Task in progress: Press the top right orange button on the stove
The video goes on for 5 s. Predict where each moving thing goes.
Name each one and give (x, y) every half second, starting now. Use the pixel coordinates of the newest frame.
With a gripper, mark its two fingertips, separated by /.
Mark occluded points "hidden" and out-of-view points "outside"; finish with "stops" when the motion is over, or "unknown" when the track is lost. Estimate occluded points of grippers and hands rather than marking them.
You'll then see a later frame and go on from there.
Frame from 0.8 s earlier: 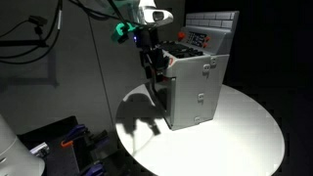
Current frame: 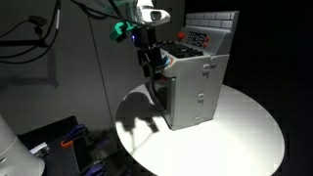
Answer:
black robot gripper: (147, 76)/(157, 79) (146, 60)/(156, 62) (153, 51)/(163, 52) (162, 43)/(172, 44) (171, 35)/(181, 36) (184, 32)/(193, 35) (195, 34)/(204, 37) (198, 35)/(208, 39) (202, 36)/(211, 40) (204, 37)/(213, 40) (205, 38)/(214, 41)

